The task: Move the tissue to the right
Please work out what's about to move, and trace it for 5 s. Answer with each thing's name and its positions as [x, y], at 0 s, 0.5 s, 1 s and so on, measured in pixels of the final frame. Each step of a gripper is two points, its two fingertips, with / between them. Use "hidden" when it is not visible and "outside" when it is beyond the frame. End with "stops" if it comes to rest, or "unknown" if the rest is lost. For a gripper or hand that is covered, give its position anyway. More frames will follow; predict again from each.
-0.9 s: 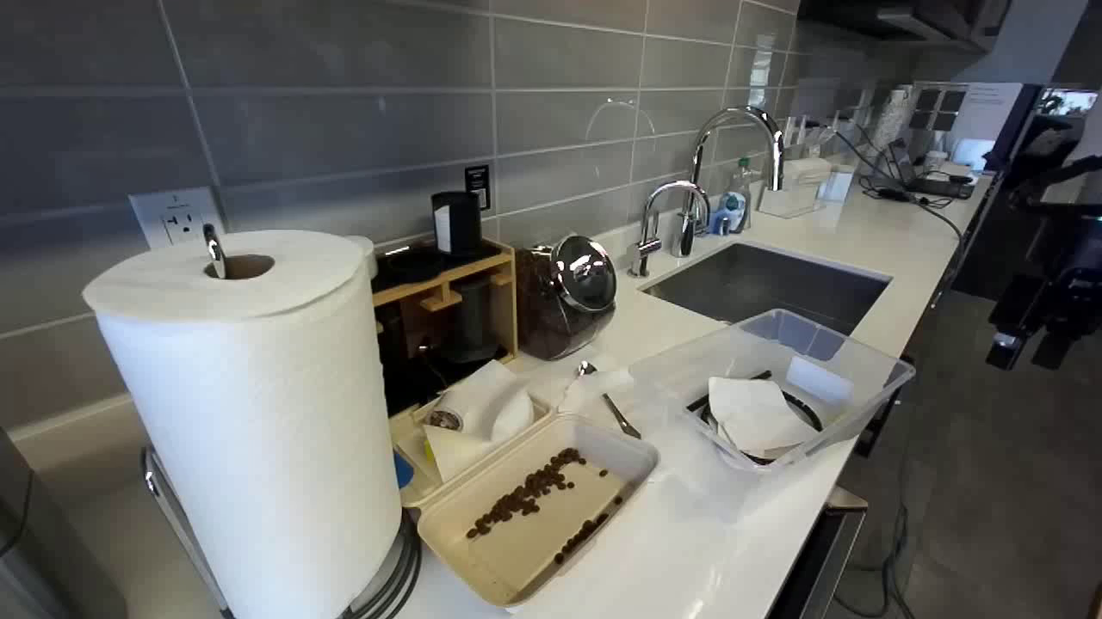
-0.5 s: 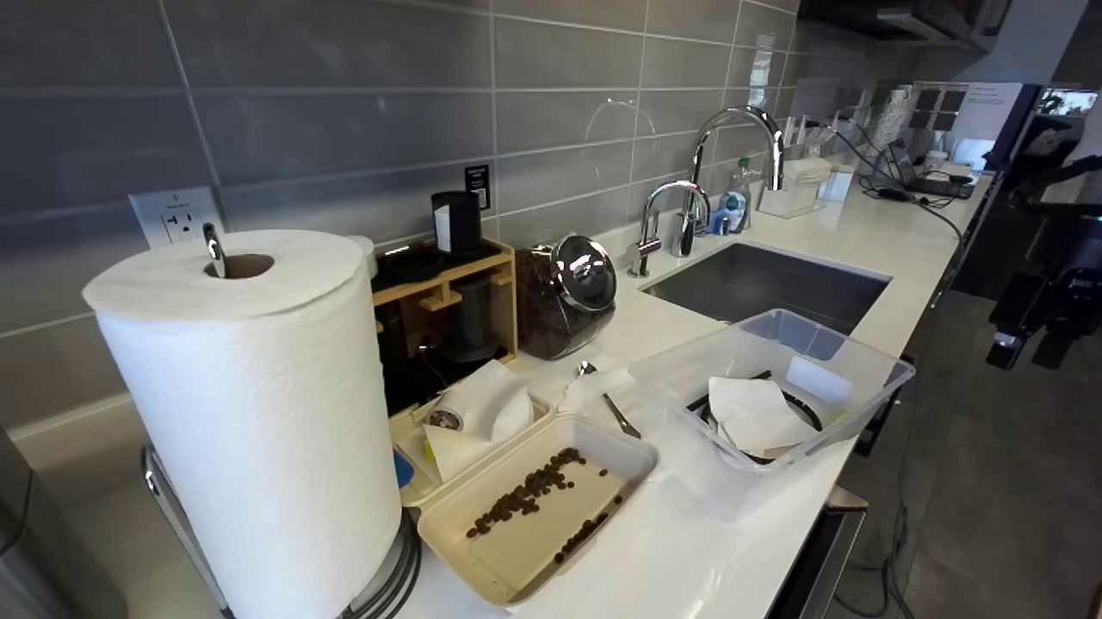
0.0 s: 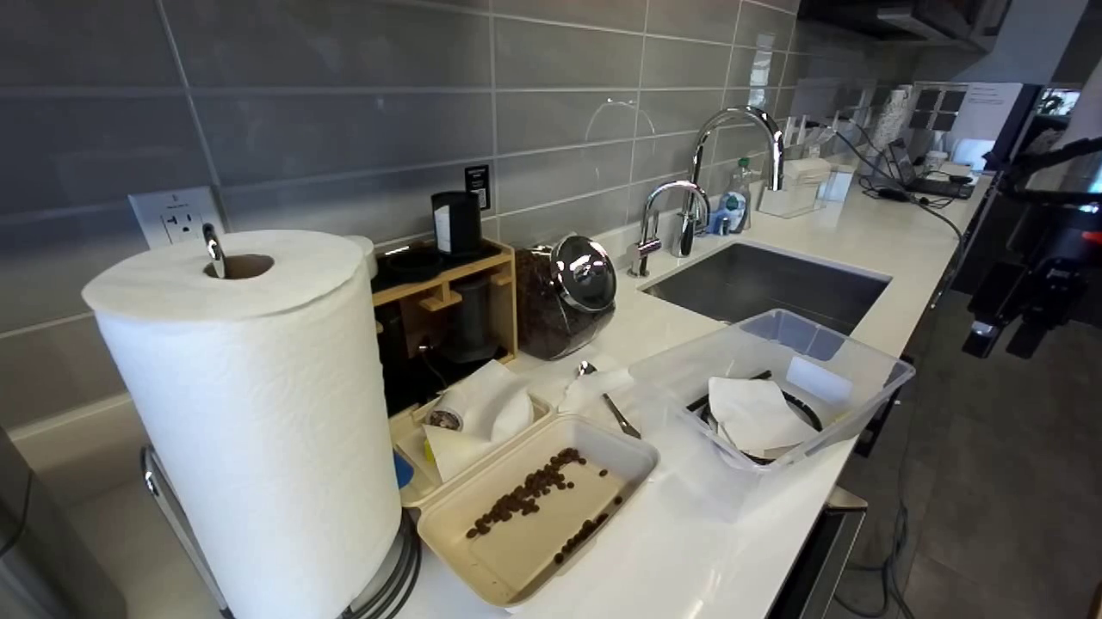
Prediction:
gripper: [1016, 356]/[976, 357] [903, 308]/[870, 317] [783, 296]/[747, 312] [706, 311]/[659, 327] [669, 329]/[620, 345] [668, 329]/[618, 344] [642, 349]/[595, 366] [634, 355]/[590, 376] [621, 362]/[577, 382] [617, 367]/[581, 384] [604, 375]/[588, 382]

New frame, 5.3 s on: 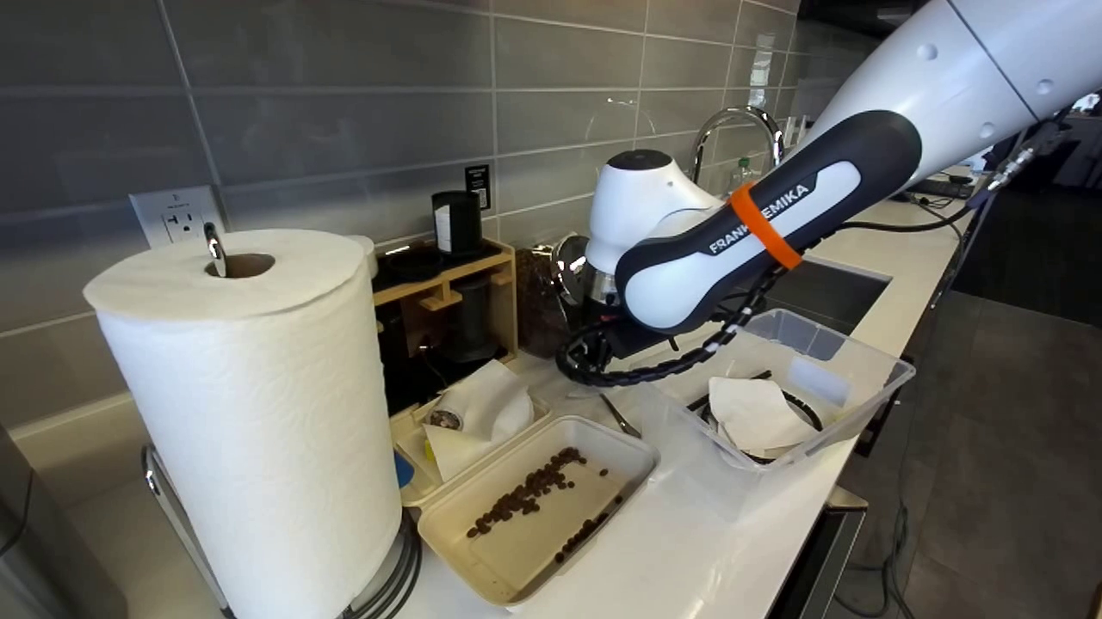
small white tissue: [601, 382] [607, 369] [617, 353] [649, 324] [678, 340] [682, 363] stops
gripper: [596, 377]/[595, 377] [599, 361]/[598, 362] [612, 332]/[611, 332] [645, 309]/[644, 310] [645, 324]/[644, 325] [638, 347]/[637, 348] [633, 351]/[627, 356] [650, 321]/[619, 342] [671, 286]/[626, 312] [681, 285]/[633, 303] [733, 249]/[682, 261]

